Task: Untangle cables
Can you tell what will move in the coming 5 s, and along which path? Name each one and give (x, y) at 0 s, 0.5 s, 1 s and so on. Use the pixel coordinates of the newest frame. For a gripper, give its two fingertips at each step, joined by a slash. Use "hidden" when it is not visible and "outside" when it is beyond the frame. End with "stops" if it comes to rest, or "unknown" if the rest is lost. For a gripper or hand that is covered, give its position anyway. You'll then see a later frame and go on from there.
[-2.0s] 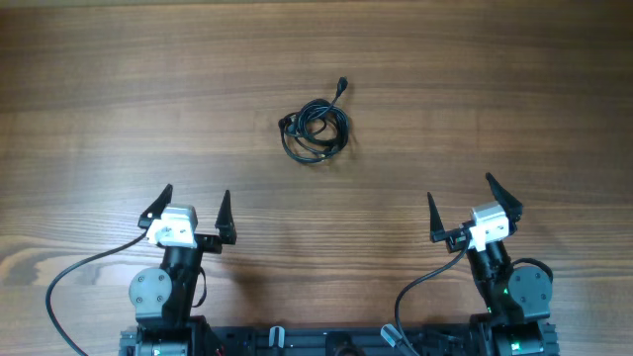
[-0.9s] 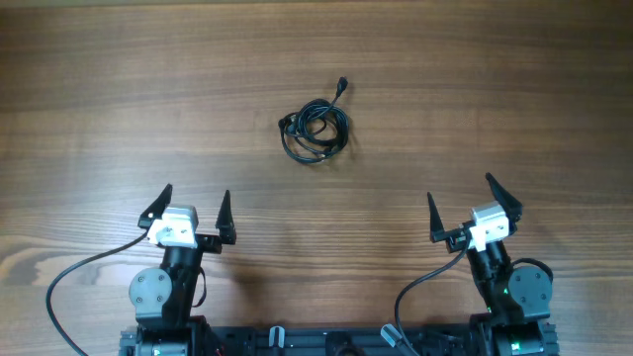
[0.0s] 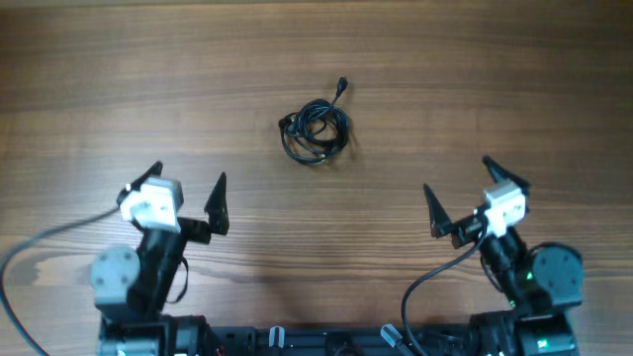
long black cable: (318, 129) (318, 129) (318, 129) (318, 129) (319, 129) (324, 130) (326, 132) (327, 135) (332, 137) (351, 139) (380, 144)
thin black cable: (315, 129) (315, 129) (315, 129) (315, 129) (317, 128) (323, 124) (325, 119) (326, 113) (328, 109) (331, 109) (323, 115)
black USB cable: (315, 132) (315, 132) (315, 132) (315, 132) (316, 132) (323, 135) (323, 136) (322, 138) (324, 139) (343, 139) (367, 144)
robot's left gripper: (164, 161)/(223, 172) (210, 104)/(261, 117) (249, 102)/(285, 102) (288, 115)/(311, 105) (298, 124)/(308, 119) (307, 125)/(307, 125) (318, 85)/(318, 85) (320, 83)/(320, 83) (319, 83)/(319, 83) (304, 85)/(304, 85) (271, 90)/(272, 90)
robot's right gripper: (427, 182)/(482, 156) (406, 131)/(454, 103) (376, 139)/(410, 114) (384, 130)/(411, 119) (386, 128)/(414, 119) (386, 125)/(414, 115) (380, 113)/(401, 106) (354, 122)/(376, 109) (327, 127)/(338, 110) (367, 116)/(367, 116) (433, 109)/(434, 109)

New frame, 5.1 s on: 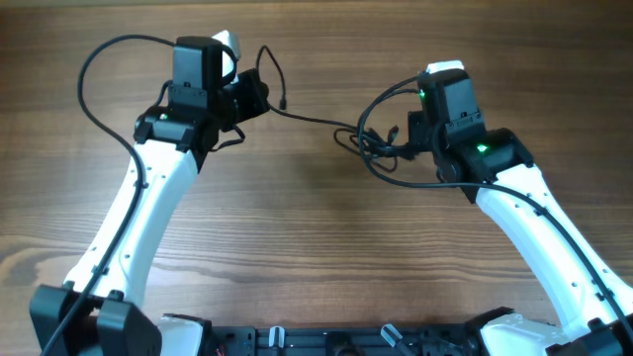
long black cable: (386, 145) (386, 101) (382, 67) (400, 69) (420, 61) (414, 76) (411, 85) stops
thin black cable: (321, 117) (297, 116) (302, 114) (311, 121) (312, 117) (337, 128) (349, 134) stops
black USB cable: (372, 145) (364, 122) (366, 100) (377, 110) (381, 108) (394, 121) (401, 131) (401, 129) (405, 127) (408, 125) (408, 120)
robot's left gripper: (263, 87)/(263, 87) (221, 108)/(221, 108) (225, 117)/(225, 117) (228, 123)/(229, 123) (229, 121)/(229, 121) (246, 120)/(276, 121) (333, 116)/(357, 129) (374, 130)/(394, 142) (394, 135)/(411, 149) (401, 147)/(416, 158) (405, 139)/(405, 139)
robot's right gripper: (435, 115)/(436, 115) (436, 54)/(436, 54) (420, 4)/(420, 4) (448, 7)/(448, 7) outside (441, 31)/(441, 31) (432, 39)/(432, 39) (431, 43)/(432, 43) (431, 43)/(432, 43) (431, 43)/(432, 43) (431, 48)/(431, 48)

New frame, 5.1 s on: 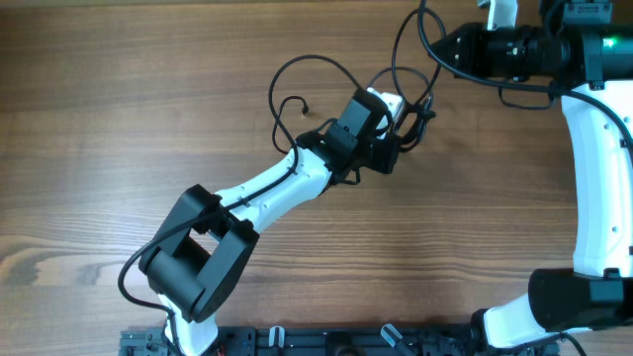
long black cable: (411, 87) (415, 127) (425, 143) (440, 141) (441, 141) (439, 143) (408, 119) (384, 108) (372, 124) (364, 129) (364, 111)
thin black cable: (346, 131) (353, 147) (356, 154) (356, 155) (357, 156) (356, 157) (302, 137) (270, 121) (281, 115) (300, 106) (311, 95)
black USB cable: (408, 119) (410, 155) (412, 170) (415, 171) (419, 172) (416, 174) (360, 151) (308, 130) (296, 124) (310, 117) (319, 106)
robot's left gripper: (398, 148)/(398, 148) (358, 162)/(358, 162) (385, 162)/(385, 162) (387, 188)/(409, 188) (388, 186)/(407, 183) (400, 182)/(401, 182) (318, 149)/(318, 149) (258, 135)/(259, 135) (273, 125)/(273, 125) (295, 95)/(295, 95) (306, 81)/(306, 81)
robot's right gripper: (431, 52)/(431, 52) (423, 97)/(424, 97) (468, 96)/(471, 97) (468, 103)/(469, 104) (468, 103)/(469, 103) (468, 103)/(469, 104) (466, 89)/(466, 90) (491, 81)/(492, 81) (445, 83)/(478, 89) (349, 83)/(369, 84) (316, 86)/(332, 90)

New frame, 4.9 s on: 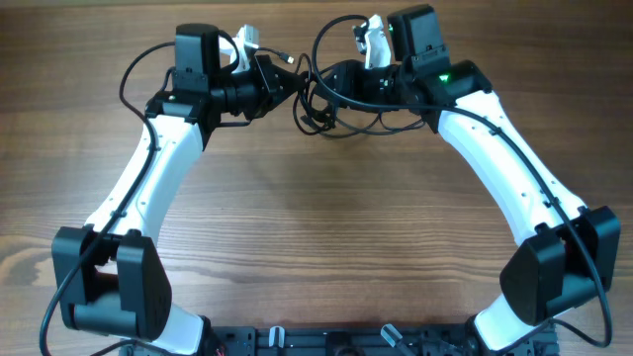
long black cable: (364, 112) (366, 111) (365, 93) (380, 88) (393, 102) (392, 111) (393, 111) (395, 109) (401, 109) (403, 86) (388, 92)
thin black cable: (311, 96) (312, 91) (317, 96) (321, 111) (342, 130) (367, 143) (368, 143) (370, 143) (383, 143) (370, 132) (322, 121)
black USB cable: (320, 107) (316, 103) (333, 93) (362, 93) (378, 104) (381, 111) (382, 111) (384, 111) (392, 113) (367, 113) (302, 110)
robot's left gripper: (303, 82)/(303, 81) (307, 81)/(307, 81) (290, 102)/(291, 102) (247, 132)/(247, 132) (265, 127)/(287, 125) (355, 111)/(382, 91) (386, 98)/(397, 74) (397, 108)/(406, 90) (407, 100)/(407, 100) (352, 140)/(352, 139) (254, 135)/(254, 135)
robot's right gripper: (319, 89)/(336, 93) (303, 95)/(313, 98) (326, 100)/(326, 100) (414, 80)/(414, 81) (415, 86)/(415, 86) (406, 89)/(407, 89) (407, 88)/(407, 88) (410, 87)/(410, 87) (409, 86)/(409, 87) (426, 39)/(426, 39) (466, 77)/(467, 77)

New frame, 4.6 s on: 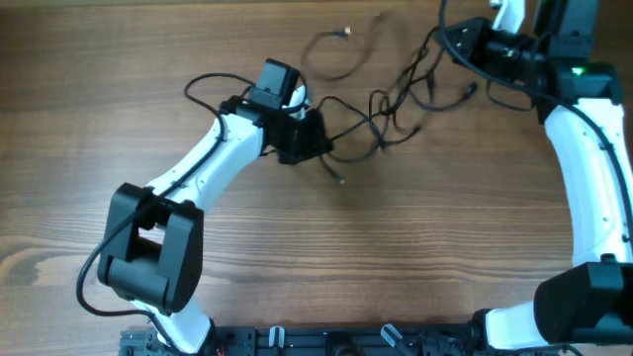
long black cable: (404, 79) (382, 96) (343, 118) (312, 130) (309, 122) (306, 114) (307, 105) (313, 95) (333, 80) (384, 73) (426, 93)
thin black cable: (366, 129) (306, 119) (275, 122) (269, 130) (270, 132) (271, 135) (273, 135) (279, 131) (286, 127) (292, 127) (296, 133)
black USB cable: (360, 114) (281, 109) (250, 115) (254, 126) (260, 131) (265, 137) (268, 140) (265, 138) (264, 136) (265, 134) (267, 142)
robot's left gripper: (330, 148)/(331, 148) (224, 115)/(224, 115) (210, 106)/(210, 106) (230, 99)/(230, 99) (230, 100)/(231, 100) (232, 110)/(232, 110) (251, 134)/(252, 134) (241, 150)/(241, 149) (235, 143)/(236, 143) (230, 132)/(230, 132) (230, 158)/(231, 158)
robot's right gripper: (441, 34)/(442, 35) (468, 81)/(469, 82) (445, 91)/(475, 96) (346, 94)/(385, 83) (310, 107)/(331, 121) (318, 79)/(319, 80) outside outside outside outside outside

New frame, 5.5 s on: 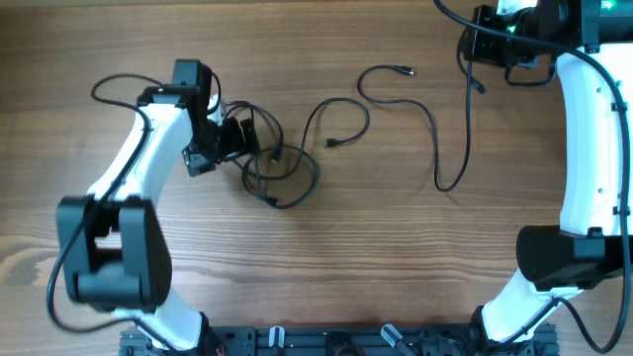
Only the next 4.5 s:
long black cable: (435, 114) (404, 124) (383, 131) (382, 132) (382, 132) (382, 131) (407, 92) (456, 41) (532, 37) (578, 35)
robot's left gripper: (218, 166)/(260, 150) (243, 130)/(283, 117) stops
robot's right gripper: (463, 47)/(463, 47) (443, 63)/(448, 64) (399, 72)/(426, 65) (395, 109)/(411, 101) (391, 110)/(409, 101) (390, 109)/(402, 100) (397, 106)/(397, 106) outside outside (611, 16)/(613, 18)

